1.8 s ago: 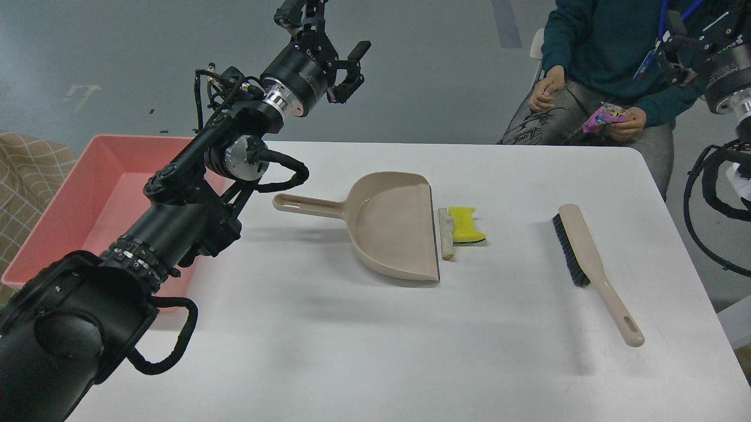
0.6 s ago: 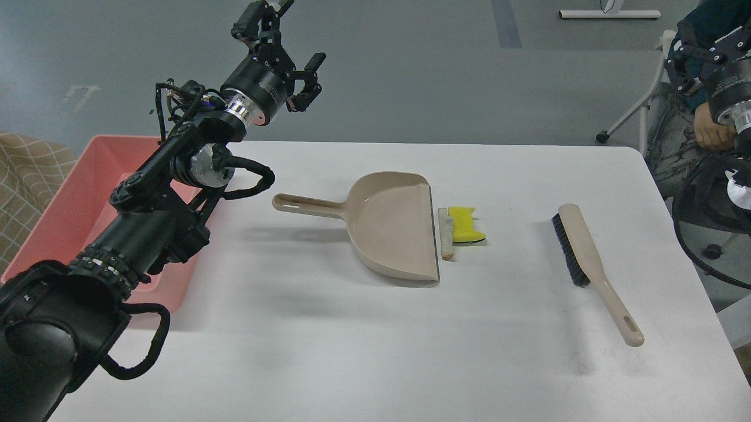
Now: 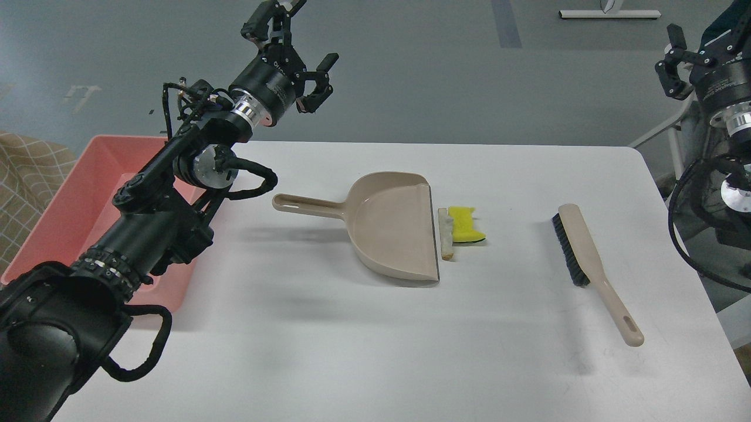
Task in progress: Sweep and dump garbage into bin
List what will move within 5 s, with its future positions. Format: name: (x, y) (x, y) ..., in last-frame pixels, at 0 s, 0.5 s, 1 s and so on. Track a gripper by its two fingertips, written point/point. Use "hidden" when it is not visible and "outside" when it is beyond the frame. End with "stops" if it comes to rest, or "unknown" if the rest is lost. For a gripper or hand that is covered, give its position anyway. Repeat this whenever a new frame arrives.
robot's left gripper: (303, 2)/(333, 53) (299, 2)/(330, 53) (344, 9)/(356, 62) (345, 116)/(328, 142) (310, 198)/(290, 220) (306, 200)/(288, 227) (308, 190)/(291, 218) (310, 189)/(298, 210) (305, 200)/(305, 200) (311, 191)/(311, 191) (309, 181)/(309, 181)
robot's right gripper: outside/(678, 24) outside/(677, 24) outside/(677, 25) outside/(680, 26) outside/(677, 30) outside/(676, 30) outside/(674, 32) outside/(676, 30) outside/(675, 30) outside/(679, 28) (679, 38)/(652, 92)

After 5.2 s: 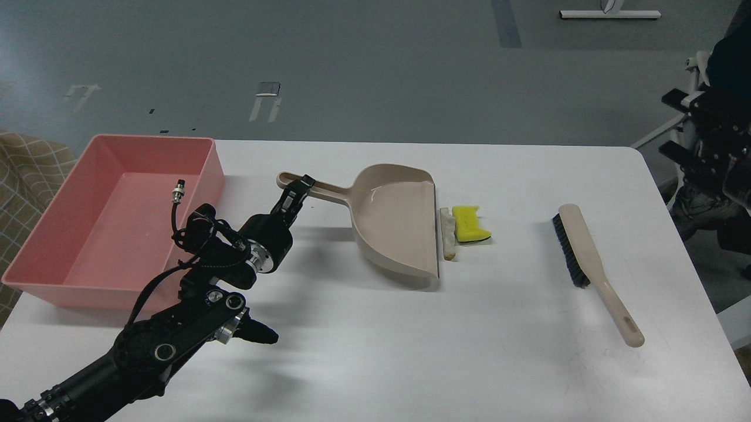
beige hand brush: (590, 265) (590, 265) (590, 265) (590, 265) (590, 265) (590, 265) (592, 266) (593, 263) (581, 244) (539, 247) (473, 239)
yellow sponge: (469, 225) (469, 225) (469, 225) (469, 225) (469, 225) (469, 225) (469, 225) (471, 225) (472, 225) (472, 225) (431, 217)
piece of bread: (448, 233) (448, 233) (448, 233) (449, 233) (449, 233) (449, 233) (449, 233) (451, 233) (451, 233) (451, 233) (410, 232)
robot's right gripper: (672, 105)/(668, 151) (683, 230)/(715, 253) (651, 276)/(690, 291) (632, 288)/(661, 297) (614, 299)/(642, 307) (602, 302)/(629, 310) (608, 307)/(621, 311) (614, 308)/(614, 308) (606, 287)/(606, 287) (558, 291)/(558, 291) (494, 283)/(494, 283)

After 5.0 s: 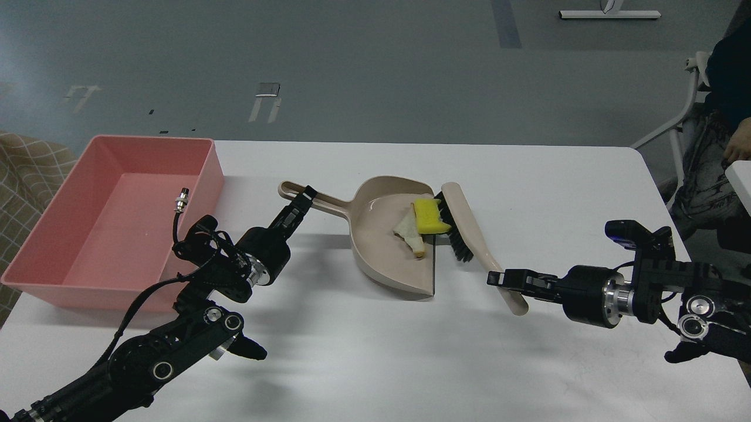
beige dustpan: (384, 229) (391, 222) (393, 201) (318, 133) (231, 86) (101, 151) (66, 139) (49, 132) (51, 58) (220, 17) (369, 144)
beige hand brush: (472, 240) (509, 211) (574, 208) (589, 233) (602, 256) (594, 257) (590, 258) (585, 257) (583, 256) (586, 260) (589, 259)
yellow sponge: (431, 217) (429, 208) (424, 184) (343, 114) (248, 65) (113, 134) (88, 121) (137, 195) (148, 209) stops
piece of bread: (411, 232) (404, 224) (396, 205) (317, 139) (223, 94) (89, 160) (50, 139) (152, 227) (170, 250) (170, 252) hidden
robot's left gripper: (310, 195)/(310, 195) (311, 194)/(311, 194) (314, 183)/(314, 183) (270, 126)/(270, 126) (112, 96)/(112, 96) outside outside outside outside outside (294, 118)/(294, 118)
robot's right gripper: (497, 283)/(497, 283) (475, 244)/(475, 244) (598, 255)/(598, 255) (629, 301)/(629, 301) (623, 300)/(623, 300) (615, 301)/(615, 301) (610, 303)/(610, 303) stops

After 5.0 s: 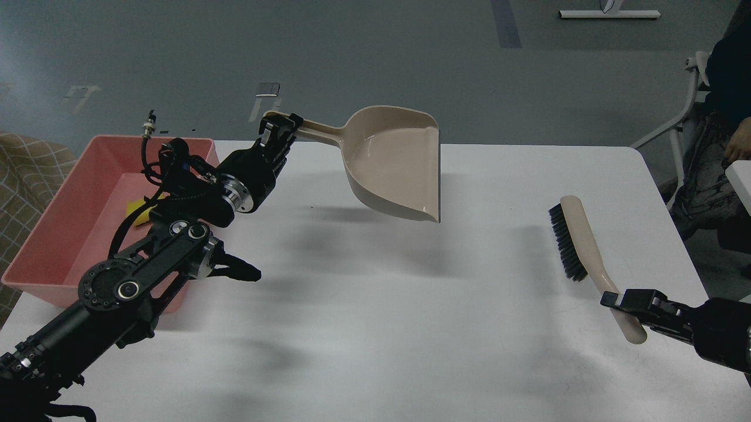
beige dustpan: (384, 156) (371, 194) (373, 199) (384, 219) (382, 226) stops
beige hand brush: (589, 259) (588, 260) (588, 260) (587, 259) (586, 257) (582, 254) (585, 246) (577, 248) (568, 254) stops
robot's left gripper: (298, 129)/(298, 129) (288, 170)/(288, 170) (290, 173)/(290, 173) (304, 185)/(304, 185) (305, 176)/(294, 206) (315, 200)/(300, 228) (308, 218)/(292, 245) (298, 216)/(282, 243) (296, 213)/(280, 240) (278, 202)/(264, 228) (212, 33)/(232, 84)
robot's right gripper: (608, 304)/(608, 304) (607, 305)/(607, 305) (608, 305)/(608, 305) (608, 305)/(608, 305) (607, 304)/(607, 304) (602, 299)/(602, 299) (602, 289)/(602, 289) (590, 284)/(607, 297) (592, 278)/(621, 301) (633, 234)/(660, 261) outside/(696, 47)

